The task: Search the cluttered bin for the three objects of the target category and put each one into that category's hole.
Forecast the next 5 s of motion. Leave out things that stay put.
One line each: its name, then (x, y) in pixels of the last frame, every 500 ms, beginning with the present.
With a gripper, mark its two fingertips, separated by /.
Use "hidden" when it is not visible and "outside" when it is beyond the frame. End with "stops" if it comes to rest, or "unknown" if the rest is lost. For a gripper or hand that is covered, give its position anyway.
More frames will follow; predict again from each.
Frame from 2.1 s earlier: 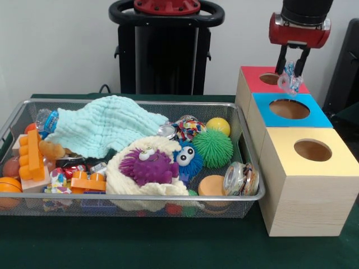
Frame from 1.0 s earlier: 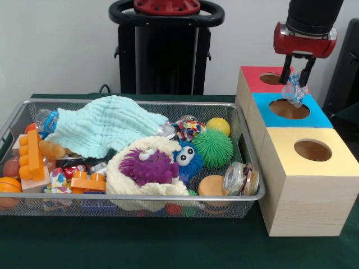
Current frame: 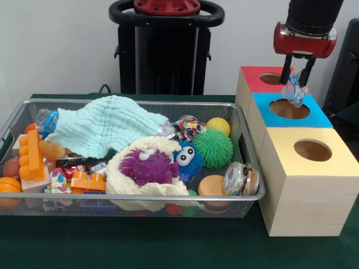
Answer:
gripper: (294, 84)/(285, 84) (299, 85)/(279, 83) (299, 85)/(278, 83) (294, 87)/(273, 85) (258, 113)/(238, 109) (242, 121)/(221, 117) (220, 121)/(199, 116) (209, 120)/(188, 115) (189, 123)/(168, 118) (147, 122)/(128, 117) (109, 104)/(92, 100)

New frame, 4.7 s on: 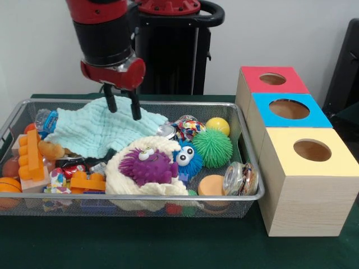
crushed plastic bottle with blue label: (51, 122) (51, 122) (51, 122) (51, 122) (51, 122) (51, 122) (51, 122) (51, 124) (47, 128) (40, 129) (35, 129)
gripper: (130, 116)/(112, 111) (97, 92)/(80, 88) (90, 70)/(73, 66) (93, 76)/(73, 72) (79, 85)/(60, 81) (62, 90)/(44, 86) (64, 97)/(46, 94) (65, 114)/(46, 112) (60, 124)/(41, 121) (52, 124)/(34, 122) (48, 126)/(30, 124)

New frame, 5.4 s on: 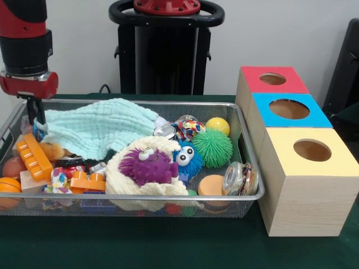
crushed plastic bottle with blue label: (35, 129) (35, 129) (38, 133) (61, 135) (84, 134) (87, 133) (86, 133) (83, 131) (80, 129) (78, 128) (76, 128)
mint green cloth: (97, 127) (97, 127) (99, 128) (108, 128) (115, 127) (117, 128) (116, 128) (115, 127) (114, 128) stops
long orange building block: (34, 157) (34, 157) (42, 163) (46, 168) (43, 169) stops
small brown toy bear: (54, 150) (54, 150) (57, 150) (68, 149) (79, 150) (81, 151) (80, 150) (77, 149) (75, 148) stops
gripper: (35, 126)/(35, 126) (35, 127)/(35, 127) (39, 132)/(39, 132) (70, 138)/(70, 138) (101, 140)/(101, 140) (102, 139)/(102, 139) (101, 138)/(101, 138) (115, 136)/(95, 135) (118, 137)/(99, 137) (116, 123)/(96, 122) (117, 104)/(96, 103)

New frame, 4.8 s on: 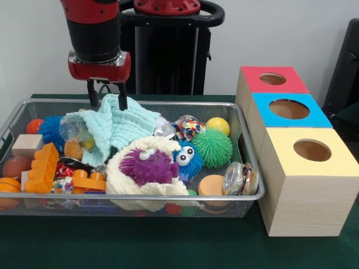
crushed plastic bottle with blue label: (76, 128) (76, 128) (73, 128) (68, 129) (68, 127) (69, 127) (69, 129) (77, 128) (73, 122) (72, 115) (78, 111)
gripper: (117, 110)/(96, 109) (117, 105)/(96, 104) (110, 124)/(90, 123) (78, 139)/(59, 137) (50, 136)/(30, 133) (53, 136)/(33, 132) (70, 148)/(51, 145) (93, 148)/(74, 146) (84, 142)/(66, 140) (77, 128)/(60, 126) (87, 124)/(71, 123)

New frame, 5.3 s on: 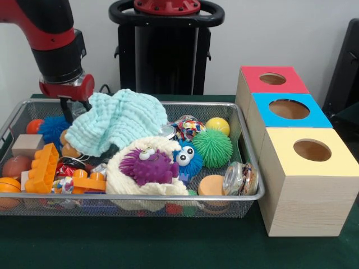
crushed plastic bottle with blue label: (80, 110) (87, 105) hidden hidden hidden hidden hidden hidden hidden hidden hidden
mint green cloth: (117, 121) (118, 115) (120, 114) (121, 114) (125, 115) (126, 116) (123, 116) stops
gripper: (87, 124)/(71, 122) (91, 110)/(81, 110) (89, 110)/(89, 110) (90, 113)/(90, 113) (92, 123)/(92, 123) (101, 128)/(101, 128) (90, 135)/(90, 135) (90, 139)/(90, 139) (109, 151)/(91, 151) (116, 144)/(97, 144) (117, 131)/(98, 131)

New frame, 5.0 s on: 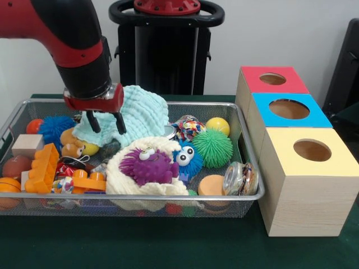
crushed plastic bottle with blue label: hidden hidden hidden (108, 138) (108, 136) (107, 141) (106, 142) (106, 142) (103, 143) (101, 145) (100, 146)
small brown toy bear: (72, 143) (72, 143) (69, 143) (64, 143) (67, 142) (66, 142) stops
yellow smiley ball: (87, 143) (87, 143) (85, 142) (85, 143) (94, 149) (93, 151) stops
gripper: (117, 131)/(98, 131) (111, 117)/(92, 116) (130, 129)/(112, 129) (144, 136)/(127, 137) (132, 141)/(132, 141) (132, 141)/(132, 141) (132, 138)/(132, 138) (133, 137)/(132, 137) (132, 141)/(132, 141) (130, 145)/(130, 145) (129, 140)/(129, 140)

